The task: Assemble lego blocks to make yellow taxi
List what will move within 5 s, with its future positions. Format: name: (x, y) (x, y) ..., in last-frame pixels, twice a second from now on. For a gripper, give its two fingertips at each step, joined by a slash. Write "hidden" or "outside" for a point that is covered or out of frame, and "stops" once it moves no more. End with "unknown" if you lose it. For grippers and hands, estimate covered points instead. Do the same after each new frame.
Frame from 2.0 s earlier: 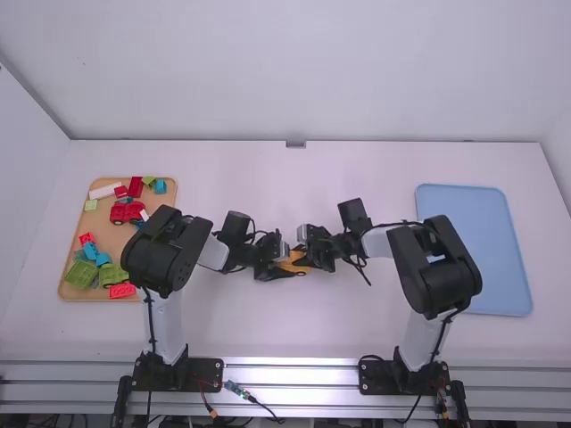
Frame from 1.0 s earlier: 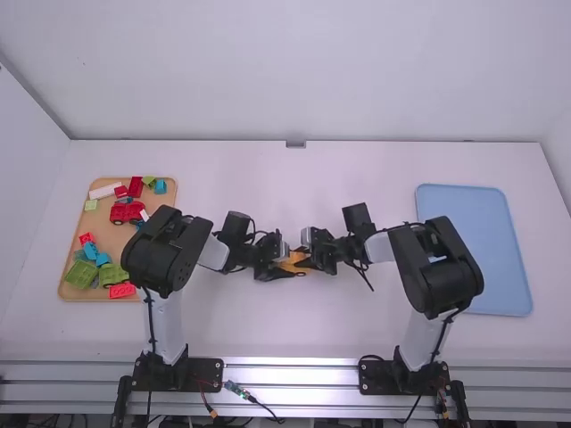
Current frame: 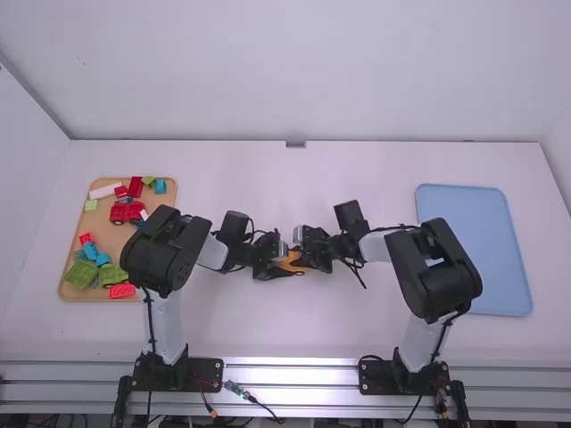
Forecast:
yellow lego car base: (291, 263) (291, 263) (292, 262) (293, 262) (293, 262) (292, 263) (292, 263) (292, 261) (303, 252) (390, 218) (427, 227)
yellow lego brick: (294, 256) (294, 256) (294, 255) (296, 255) (296, 255) (295, 255) (295, 256) (294, 254) (304, 245) (393, 213) hidden
robot's left gripper: (292, 254)/(293, 272) (292, 253)/(293, 272) (293, 253)/(294, 272) (293, 253)/(294, 272) (293, 247)/(295, 279) (279, 248)/(284, 279) (259, 235)/(268, 268) (257, 236)/(266, 268) (258, 235)/(267, 267) (257, 213)/(272, 244) (257, 192)/(275, 221)
robot's right gripper: (291, 262)/(291, 254) (291, 262)/(291, 253) (293, 266)/(293, 253) (296, 264)/(296, 250) (308, 271)/(309, 239) (301, 274)/(304, 240) (287, 276)/(289, 243) (283, 272)/(286, 249) (289, 264)/(292, 246) (379, 217)/(396, 208) (448, 230)/(469, 233)

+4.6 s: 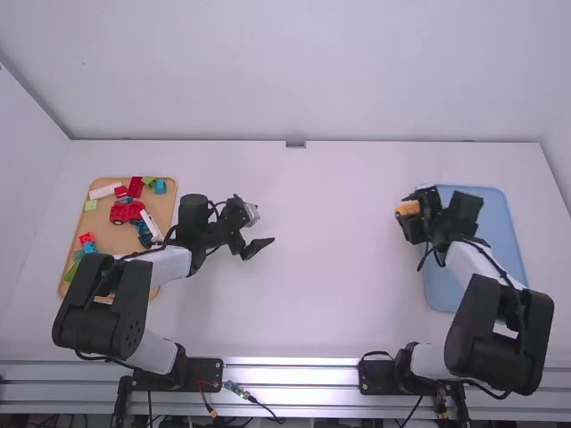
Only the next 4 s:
yellow lego car base: (411, 210) (431, 232) (447, 249) (447, 249) hidden hidden (447, 249) stops
yellow lego brick: (414, 206) hidden hidden (452, 246) hidden hidden (452, 246) stops
robot's left gripper: (257, 208)/(273, 238) (257, 192)/(275, 221) (253, 194)/(274, 220) (245, 202)/(270, 219) (232, 202)/(265, 214) (199, 205)/(229, 211) (182, 239)/(200, 240) (191, 262)/(196, 262) (188, 250)/(188, 250)
robot's right gripper: (398, 217)/(417, 211) (448, 234)/(468, 238) (426, 239)/(460, 244) (428, 219)/(467, 224) (374, 206)/(414, 199) (388, 207)/(422, 207) (399, 232)/(418, 232) (399, 257)/(405, 258) (407, 248)/(407, 248)

